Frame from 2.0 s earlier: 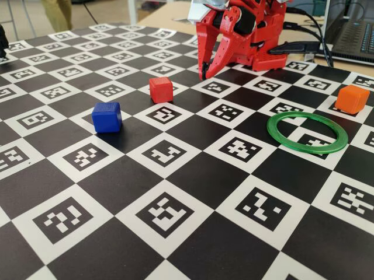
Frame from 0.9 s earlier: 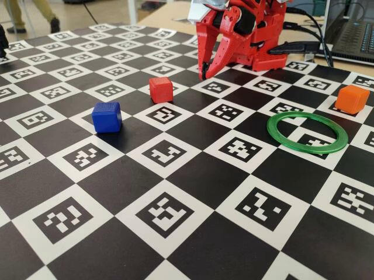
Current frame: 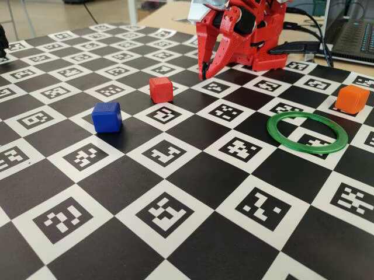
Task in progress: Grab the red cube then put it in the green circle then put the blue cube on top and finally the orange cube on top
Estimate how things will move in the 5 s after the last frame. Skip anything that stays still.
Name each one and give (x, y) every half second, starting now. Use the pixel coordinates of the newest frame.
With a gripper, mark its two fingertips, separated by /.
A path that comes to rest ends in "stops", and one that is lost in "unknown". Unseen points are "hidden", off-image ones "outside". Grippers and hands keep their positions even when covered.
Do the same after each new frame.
red robot gripper: (208, 78)/(202, 80) (208, 78)/(202, 80) (208, 78)/(202, 80) (208, 78)/(202, 80) (208, 78)/(202, 80) (208, 68)/(203, 69) (205, 24)/(202, 25) outside outside (123, 42)/(170, 39) (133, 82)/(176, 71)

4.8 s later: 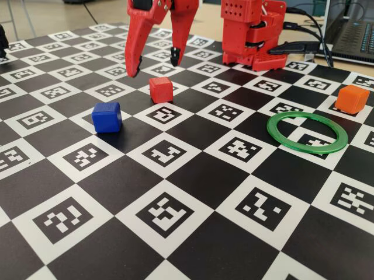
red cube: (161, 90) (161, 90) (161, 90) (161, 90) (161, 90) (163, 90) (162, 89) (156, 73) (182, 32) (231, 52) (281, 73)
red robot gripper: (133, 77)/(176, 66) (133, 90)/(175, 79) (133, 99)/(177, 87) (132, 100)/(181, 91) (126, 98)/(180, 94) (134, 98)/(177, 95) (148, 98)/(175, 94) (141, 83)/(168, 80) (163, 45)/(193, 40) (214, 67)/(240, 59) (265, 88)/(287, 78)

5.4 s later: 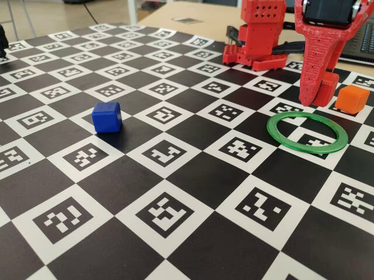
red cube: (320, 89) (306, 100) (307, 105) (314, 110) (310, 115) (306, 120) stops
red robot gripper: (306, 106)/(324, 94) (293, 116)/(311, 104) (294, 121)/(312, 109) (302, 127)/(318, 114) (298, 131)/(315, 118) (294, 135)/(311, 123) (295, 138)/(312, 122) (295, 141)/(313, 121) (297, 97)/(315, 82) (220, 41)/(252, 38) (115, 50)/(162, 42)

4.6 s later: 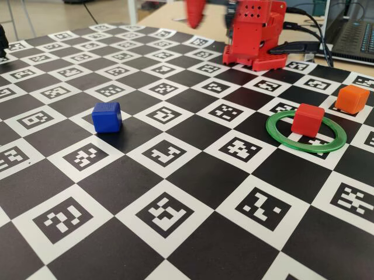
red robot gripper: (193, 28)/(231, 28) (96, 55)/(144, 46) (81, 83)/(137, 70) (71, 111)/(132, 94) (77, 132)/(133, 114) (70, 132)/(130, 116) (66, 126)/(130, 118) (62, 119)/(130, 119) (60, 119)/(126, 123) (62, 121)/(124, 125) (79, 119)/(127, 120)

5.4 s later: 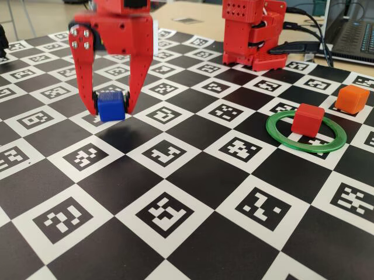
blue cube: (111, 106) (146, 27) (246, 10) (319, 18) (355, 44) (328, 71) (326, 82) (322, 86) (318, 89) (318, 92) (317, 96)
red robot gripper: (95, 116)/(129, 114) (127, 37)/(163, 36) (230, 22)/(259, 17) (307, 32)/(328, 24) (346, 60)/(361, 50) (315, 87)/(332, 75) (314, 98)/(330, 86) (311, 101)/(327, 90) (309, 104)/(323, 92) (309, 107)/(322, 96) (308, 111)/(321, 99)

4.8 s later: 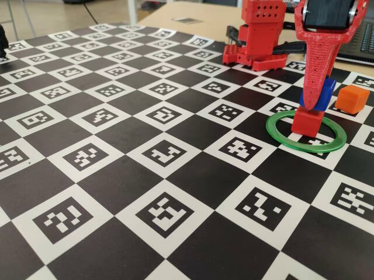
red robot gripper: (309, 110)/(321, 98) (308, 113)/(320, 101) (307, 115)/(320, 103) (295, 119)/(317, 103) (325, 45)/(339, 42) (331, 12)/(345, 21) (345, 29)/(360, 29) (365, 43)/(373, 38) outside (370, 97)/(368, 86) (359, 105)/(360, 93)

